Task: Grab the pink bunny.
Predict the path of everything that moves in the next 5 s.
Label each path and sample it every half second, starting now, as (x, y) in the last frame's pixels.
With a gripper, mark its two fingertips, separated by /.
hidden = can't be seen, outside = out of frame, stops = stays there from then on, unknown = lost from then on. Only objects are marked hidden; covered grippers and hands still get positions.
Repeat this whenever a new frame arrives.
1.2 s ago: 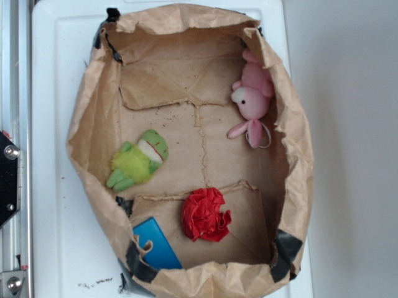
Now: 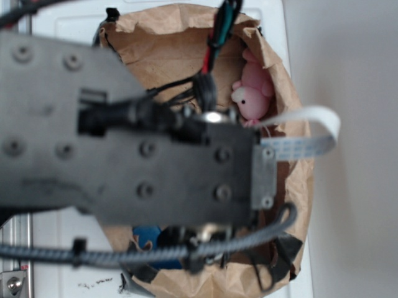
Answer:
pink plush bunny: (253, 96) (253, 96) (253, 96) (253, 96) (253, 96) (253, 96) hidden (266, 126) (266, 129) hidden hidden
black robot gripper: (200, 217)/(203, 150) (212, 160)/(208, 85) (223, 144)/(215, 73) (236, 139)/(224, 74) (259, 132)/(238, 76) (273, 130)/(254, 81) (274, 135)/(263, 91) (275, 141)/(267, 104) (271, 130)/(264, 103) (257, 110)/(249, 86) (229, 104)/(222, 79)

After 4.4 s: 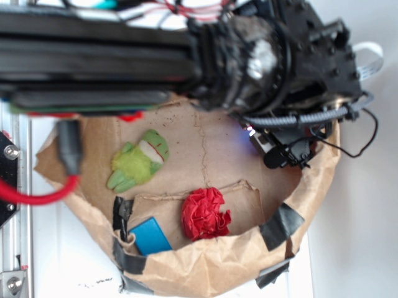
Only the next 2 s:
pink plush bunny: hidden hidden (203, 83) (191, 90) (170, 101)
black robot gripper: (262, 112)/(255, 87) (234, 105)/(227, 80) (206, 99)/(200, 73) (181, 104)/(176, 77) (157, 118)/(154, 87)

